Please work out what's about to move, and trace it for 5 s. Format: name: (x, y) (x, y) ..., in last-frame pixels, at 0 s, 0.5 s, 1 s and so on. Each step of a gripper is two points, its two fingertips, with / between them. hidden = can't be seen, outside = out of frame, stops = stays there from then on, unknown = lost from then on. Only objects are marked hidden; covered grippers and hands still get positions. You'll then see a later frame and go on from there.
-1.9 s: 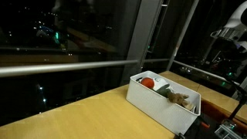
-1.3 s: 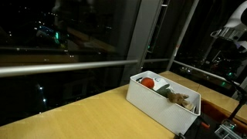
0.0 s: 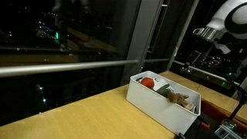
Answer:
white cloth: (161, 85) (161, 85) (161, 85) (161, 88) (163, 89) (168, 83) (172, 67) (169, 55) (162, 61) (152, 75) (133, 127)
pale peach cloth: hidden hidden hidden hidden hidden (179, 86) (181, 72) (179, 57) (171, 61) (160, 74) (133, 117)
gripper: (186, 65)/(185, 68) (172, 71)/(169, 73) (160, 77)/(157, 80) (159, 91)/(156, 94) (157, 94)/(156, 95) (167, 84)/(167, 84) (175, 60)/(175, 60) (175, 31)/(177, 30) (176, 6)/(179, 5) (167, 20)/(175, 20) (167, 33)/(174, 34)

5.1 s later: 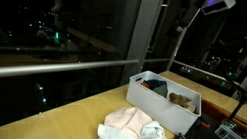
navy blue cloth: (155, 86) (155, 86) (155, 86) (154, 87) (153, 90) (153, 90) (154, 89) (159, 83) (159, 70) (161, 44) (154, 41)
bright pink cloth: hidden hidden hidden hidden hidden hidden hidden (167, 85) (160, 83) (156, 85) hidden
gripper: (168, 36)/(173, 38) (165, 58)/(165, 62) (157, 77)/(156, 83) (157, 88)/(156, 95) (157, 95)/(156, 102) (156, 97)/(155, 101) (158, 94)/(158, 95) (162, 85)/(161, 85) (164, 62)/(164, 63) (171, 23)/(171, 23) outside

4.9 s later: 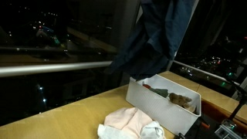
navy blue cloth: (154, 37) (148, 68) (129, 113) (127, 120) stops
brown plush moose: (181, 102) (181, 102) (181, 102) (181, 102) (181, 102) (181, 102) (180, 102) (178, 99) (173, 83) (166, 59) (154, 88)
gripper: outside (159, 29)/(161, 30) (161, 50)/(166, 55) (171, 69)/(174, 73) (176, 88)/(180, 95) (175, 92)/(180, 100) (174, 96)/(178, 101) (172, 96)/(173, 97) (170, 65)/(171, 66) (165, 37)/(167, 38) (147, 64)/(151, 67)

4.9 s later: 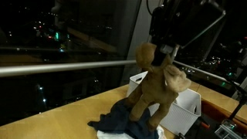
brown plush moose: (156, 86) (138, 106) (114, 137) hidden hidden hidden hidden hidden hidden hidden hidden
orange plush vegetable with green leaves: hidden (155, 90) (155, 90) (155, 90) (155, 90) (154, 90) (154, 90) (153, 90) (153, 90) (151, 90) (151, 84)
gripper: (150, 59)/(154, 62) (129, 84)/(132, 89) (142, 67)/(144, 70) (162, 71)/(164, 72) (164, 80)/(166, 83) (162, 88)/(165, 96) (164, 94)/(167, 101) (164, 93)/(166, 101) (159, 99)/(161, 108) (158, 100)/(159, 106) (161, 93)/(161, 94)

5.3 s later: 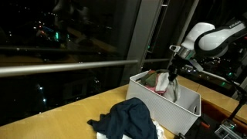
orange plush vegetable with green leaves: (151, 78) (154, 53) (150, 25) (141, 17) (123, 45) (105, 92) (72, 119) (69, 118) stops
cream knitted towel: (170, 87) (174, 65) (178, 39) (176, 34) (162, 57) (145, 93) (130, 108) stops
bright pink cloth: (156, 91) (155, 78) (150, 64) (137, 69) (126, 93) (117, 121) (112, 126) stops
gripper: (165, 82)/(165, 83) (168, 55)/(169, 56) (167, 26)/(168, 28) (162, 14)/(164, 15) (146, 41)/(148, 43) (137, 72)/(141, 77) (141, 62)/(145, 67) (158, 69)/(161, 75) (162, 86)/(164, 93) (156, 96)/(157, 105) (153, 101)/(154, 110)

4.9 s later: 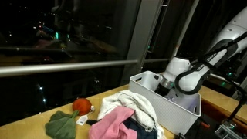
lilac checkered garment: (165, 102) (164, 103) (159, 97) (154, 80) (152, 58) (143, 41) (136, 52) (105, 66) (81, 125) stops
gripper: (153, 101)/(155, 110) (151, 103)/(152, 109) (152, 98)/(152, 99) (155, 70)/(155, 70) (154, 39)/(154, 39) (146, 4)/(146, 4) outside outside outside (131, 5)/(139, 15) (130, 3)/(137, 13)

